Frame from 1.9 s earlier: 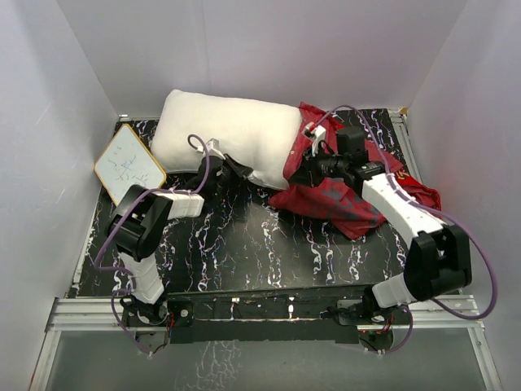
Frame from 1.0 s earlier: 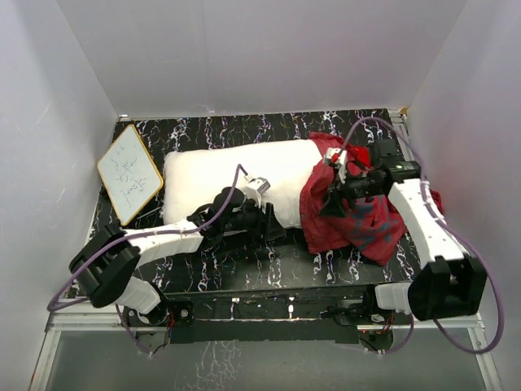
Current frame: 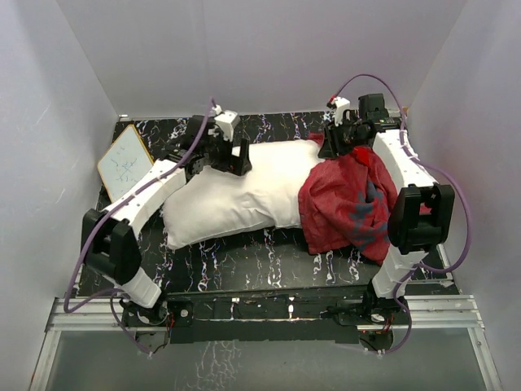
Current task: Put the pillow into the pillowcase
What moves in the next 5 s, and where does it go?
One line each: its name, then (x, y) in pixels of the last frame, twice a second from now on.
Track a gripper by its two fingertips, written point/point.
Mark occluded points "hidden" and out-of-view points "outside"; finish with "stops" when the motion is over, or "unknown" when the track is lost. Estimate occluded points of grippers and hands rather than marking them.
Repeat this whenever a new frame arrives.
white pillow: (246, 191) (249, 194) (252, 197) (250, 194) (252, 187) (251, 184) (250, 181) (249, 180) (250, 187) (252, 194) (252, 199)
red patterned pillowcase: (357, 199) (355, 190) (354, 181) (354, 181) (347, 176) (348, 172) (352, 170) (353, 166) (346, 155) (340, 144) (334, 135)
robot's left gripper: (228, 159)/(251, 167) (256, 169)/(256, 169) (270, 172)/(270, 172) (273, 161)/(273, 161) (249, 162)/(260, 169) (226, 160)/(248, 175) (251, 201)/(263, 226) (256, 206)/(257, 208) (277, 185)/(277, 185) (261, 178)/(261, 178) (235, 164)/(235, 164)
robot's right gripper: (320, 155)/(325, 152) (293, 137)/(293, 136) (287, 131)/(288, 130) (278, 135)/(279, 135) (291, 149)/(304, 137) (316, 197)/(329, 172) (317, 218)/(334, 202) (323, 204)/(324, 203) (296, 160)/(297, 159) (286, 148)/(286, 148) (283, 169)/(290, 146)

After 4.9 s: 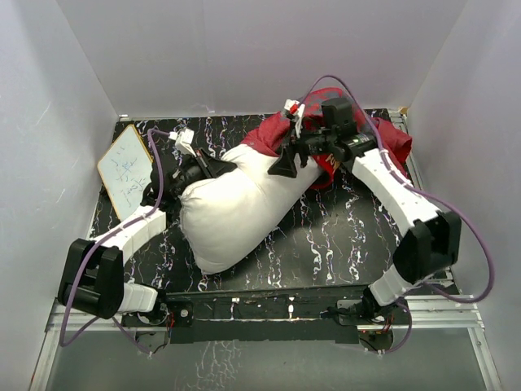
white pillow: (252, 199) (251, 198) (251, 198) (250, 203) (248, 205) (241, 201) (239, 198) stops
red patterned pillowcase: (335, 136) (330, 133) (329, 134) (328, 148) (325, 156) (320, 153) (317, 151) (317, 150) (313, 149) stops
robot's left gripper: (235, 165)/(235, 165) (235, 164)/(235, 164) (235, 164)/(235, 164) (233, 161)/(233, 161) (233, 167)/(233, 167) (202, 138)/(219, 136) (198, 157)/(215, 163) (209, 192)/(221, 199) (232, 210)/(248, 223) (245, 214)/(265, 238) (245, 204)/(257, 218)
robot's right gripper: (269, 170)/(275, 153) (312, 175)/(330, 157) (327, 167)/(329, 166) (269, 142)/(269, 141) (276, 201)/(279, 188) (364, 149)/(387, 134) (364, 152)/(385, 143) (364, 113)/(364, 112) (355, 108)/(382, 100) (292, 198)/(304, 175) (305, 190)/(307, 188)

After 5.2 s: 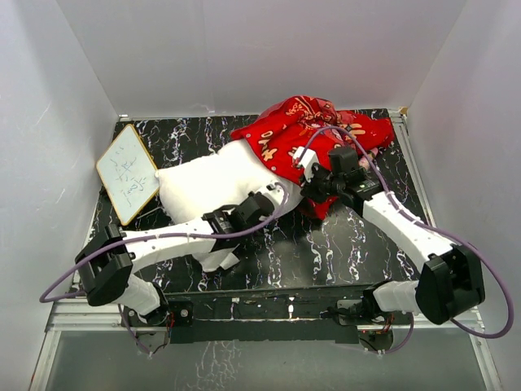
white pillow: (239, 195) (243, 191) (252, 204) (255, 202) (265, 198) (268, 192) (291, 185) (270, 207) (256, 200) (237, 193) (236, 193)
red patterned pillowcase: (313, 147) (312, 141) (312, 147) (312, 146) (316, 143) (321, 137) (319, 110) (313, 140) (299, 137) (289, 138) (288, 139)
robot's left gripper: (249, 206)/(249, 206) (255, 191)/(255, 191) (267, 207)/(267, 207) (271, 207)/(271, 207) (274, 198)/(274, 198) (275, 189)/(275, 189) (270, 160)/(270, 160) (241, 186)/(241, 186) (206, 163)/(228, 164) (208, 175)/(230, 180) (205, 192)/(228, 195)
robot's right gripper: (300, 192)/(301, 191) (264, 162)/(264, 161) (280, 193)/(287, 179) (325, 204)/(341, 187) (317, 209)/(333, 201) (330, 179)/(331, 179) (289, 111)/(289, 111) (269, 191)/(270, 186) (308, 172)/(318, 152) (292, 183)/(303, 167) (264, 167)/(272, 153)

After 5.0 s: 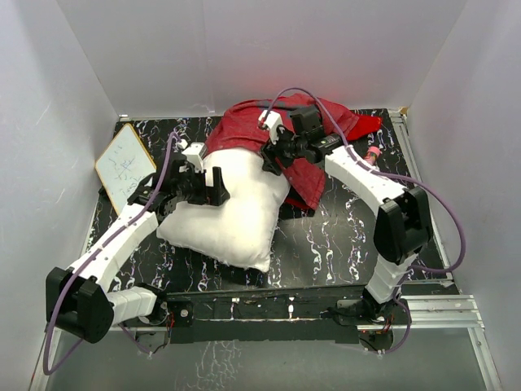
white pillow: (236, 193) (237, 195) (242, 195) (242, 195) (242, 195) (242, 195) (246, 189) (264, 186) (294, 189) (282, 208) (279, 205)
red patterned pillowcase: (288, 139) (291, 142) (294, 148) (295, 150) (295, 150) (295, 150) (295, 147) (298, 131) (303, 105) (314, 134) (300, 133)
robot's left gripper: (205, 192)/(228, 195) (218, 195)/(222, 195) (229, 191)/(231, 191) (213, 183)/(232, 185) (228, 207)/(250, 219) (237, 222)/(262, 237) (248, 218)/(249, 219) (251, 199)/(252, 199) (265, 180)/(266, 180) (236, 210)/(236, 210) (235, 209)/(236, 209)
robot's right gripper: (264, 166)/(273, 154) (264, 168)/(265, 167) (243, 192)/(243, 191) (269, 198)/(271, 181) (309, 218)/(317, 195) (310, 220)/(319, 196) (293, 219)/(305, 197) (288, 177)/(289, 175) (275, 150)/(275, 148) (279, 207)/(276, 190) (314, 188)/(324, 169)

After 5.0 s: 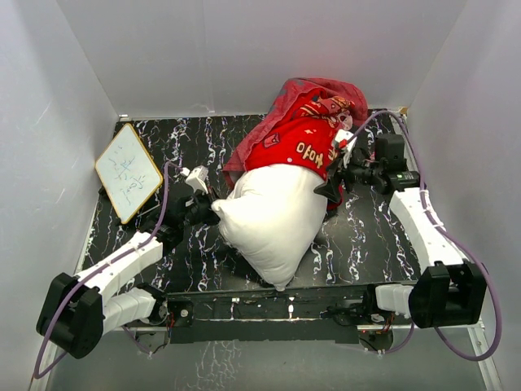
white pillow: (279, 205) (279, 205) (278, 203) (284, 198) (280, 196) (277, 192) (275, 182) (290, 185) (296, 187) stops
red patterned pillowcase: (300, 133) (297, 133) (295, 142) (306, 142) (304, 141) (307, 140) (312, 137) (338, 154) (346, 161) (346, 161) (343, 157)
robot's left gripper: (235, 209)/(236, 209) (237, 210)/(237, 210) (237, 204)/(238, 204) (195, 190)/(219, 187) (218, 203)/(239, 211) (254, 220)/(278, 239) (249, 210)/(249, 210) (260, 203)/(260, 203) stops
robot's right gripper: (314, 188)/(324, 169) (310, 165)/(310, 164) (257, 184)/(257, 183) (288, 200)/(289, 177) (329, 195)/(342, 180) (319, 196)/(325, 190) (285, 189)/(285, 188) (281, 201)/(281, 199) (312, 213)/(316, 186) (325, 226)/(336, 207) (319, 211)/(321, 209)

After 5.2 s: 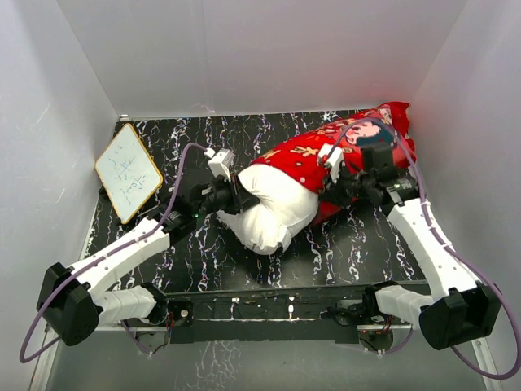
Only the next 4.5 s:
white pillow: (300, 187) (298, 191) (291, 189) (286, 189) (285, 190) (283, 191) (273, 185) (258, 176) stops
red patterned pillowcase: (342, 155) (346, 155) (336, 155) (329, 155) (329, 155) (328, 155) (322, 154) (310, 152) stops
robot's left gripper: (259, 200)/(259, 200) (255, 195)/(255, 195) (235, 201)/(235, 201) (234, 199)/(234, 199) (234, 196)/(234, 196) (221, 195)/(230, 190) (182, 181)/(206, 181) (203, 224)/(221, 222) (216, 217)/(229, 208) (233, 217)/(236, 215)
robot's right gripper: (318, 197)/(319, 196) (272, 147)/(273, 146) (283, 183)/(286, 159) (302, 208)/(308, 194) (280, 194)/(280, 193) (257, 195)/(257, 194) (257, 181)/(258, 177) (277, 195)/(277, 175) (276, 202)/(285, 185) (269, 197)/(269, 196)

